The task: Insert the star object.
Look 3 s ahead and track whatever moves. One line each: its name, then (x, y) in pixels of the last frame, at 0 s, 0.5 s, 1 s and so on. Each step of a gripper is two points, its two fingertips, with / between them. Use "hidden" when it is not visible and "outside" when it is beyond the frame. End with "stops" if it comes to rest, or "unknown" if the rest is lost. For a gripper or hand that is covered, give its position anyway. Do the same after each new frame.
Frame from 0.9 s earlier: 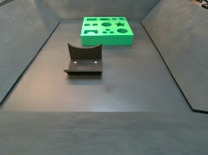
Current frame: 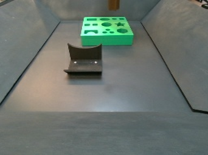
brown star peg: (114, 1) (114, 8) (115, 11) (121, 13) (121, 14) (120, 15) (119, 17)
robot gripper: outside (107, 5)/(119, 6) (108, 8)/(120, 9) (114, 10)/(126, 11) (115, 10)/(127, 12) (114, 13)/(126, 14) (113, 15)/(125, 16)

